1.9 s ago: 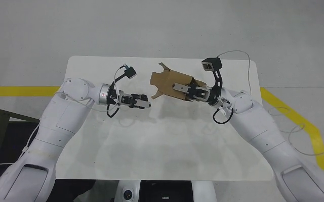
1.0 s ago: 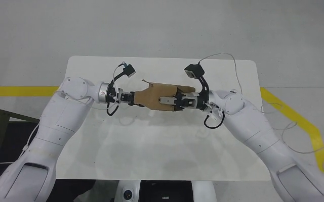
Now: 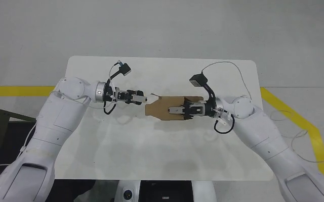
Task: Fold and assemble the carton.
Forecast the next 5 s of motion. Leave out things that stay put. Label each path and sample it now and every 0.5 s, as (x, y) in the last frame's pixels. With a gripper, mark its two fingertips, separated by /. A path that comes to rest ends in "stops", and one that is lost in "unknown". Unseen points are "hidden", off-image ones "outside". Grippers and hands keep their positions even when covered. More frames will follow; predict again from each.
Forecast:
brown cardboard carton: (172, 108) (168, 115) (166, 111) (162, 113) (171, 108) (173, 106) (172, 105) (169, 106) (164, 108) (164, 108) (167, 109)
robot's left gripper: (143, 98)/(146, 100) (145, 99)/(148, 100) (148, 103)/(151, 105) (149, 102)/(151, 105) (146, 100)/(149, 102) (147, 98)/(151, 104) (144, 100)/(150, 104) (145, 102)/(150, 104) (148, 103)/(151, 105) (150, 105)/(153, 107) (143, 96)/(146, 99)
robot's right gripper: (168, 110)/(168, 110) (163, 120)/(163, 120) (162, 114)/(162, 114) (157, 116)/(157, 115) (165, 110)/(165, 110) (171, 108)/(170, 107) (167, 106)/(167, 106) (162, 109)/(162, 109) (156, 111)/(156, 111) (155, 111)/(155, 111) (162, 111)/(162, 111)

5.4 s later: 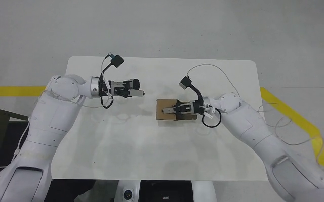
brown cardboard carton: (171, 110) (168, 107) (166, 104) (169, 107) stops
robot's left gripper: (140, 86)/(143, 94) (135, 83)/(139, 93) (135, 83)/(139, 93) (135, 83)/(139, 93) (132, 78)/(141, 98) (140, 82)/(147, 113) (141, 82)/(148, 114) (142, 83)/(148, 116) (147, 93)/(154, 125) (155, 94)/(160, 125) (156, 93)/(162, 123)
robot's right gripper: (162, 111)/(162, 111) (158, 106)/(158, 106) (159, 101)/(160, 103) (165, 106)/(165, 107) (172, 106)/(172, 109) (179, 107)/(177, 109) (184, 107)/(184, 104) (183, 107)/(184, 106) (183, 117)/(183, 117) (182, 122)/(182, 122) (181, 124)/(181, 124)

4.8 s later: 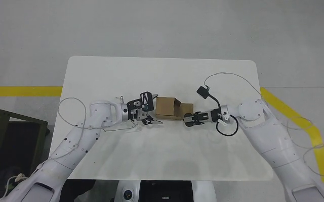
robot's left gripper: (157, 94)/(162, 125) (159, 94)/(163, 124) (162, 96)/(165, 126) stops
robot's right gripper: (183, 120)/(183, 120) (179, 122)/(179, 122) (176, 119)/(176, 119) (172, 117)/(172, 117) (181, 113)/(181, 113) (183, 106)/(183, 106) (176, 109)/(176, 109) (171, 112)/(171, 112) (179, 107)/(180, 107) (190, 105)/(194, 106) (187, 108)/(191, 108)

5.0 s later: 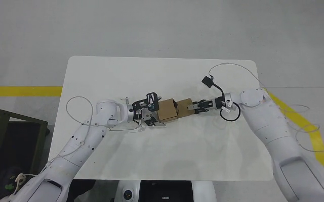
brown cardboard carton: (171, 110) (169, 110) (167, 111) (166, 111) (167, 112) (167, 112) (165, 112) (167, 112) (167, 112) (167, 111) (165, 109)
robot's left gripper: (160, 98)/(165, 127) (160, 98)/(165, 127) (160, 98)/(165, 127) (161, 99)/(165, 128) (161, 99)/(165, 128) (161, 99)/(165, 128) (161, 99)/(165, 128) (161, 99)/(165, 128) (161, 99)/(165, 128) (160, 97)/(165, 127) (146, 85)/(157, 112)
robot's right gripper: (187, 108)/(191, 108) (178, 106)/(180, 107) (175, 109)/(177, 111) (175, 109)/(176, 111) (176, 110)/(178, 112) (176, 110)/(178, 111) (171, 110)/(174, 112) (176, 107)/(178, 109) (175, 112)/(175, 112) (177, 109)/(177, 109) (182, 103)/(184, 102)

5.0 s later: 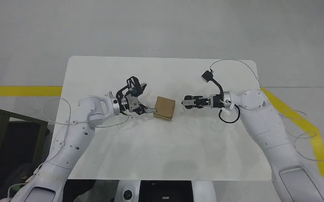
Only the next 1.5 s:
robot's left gripper: (146, 85)/(157, 112) (121, 71)/(139, 94) (103, 59)/(123, 81) (93, 51)/(116, 70)
robot's right gripper: (182, 103)/(184, 102) (201, 96)/(205, 84) (219, 83)/(232, 66) (223, 78)/(238, 59)

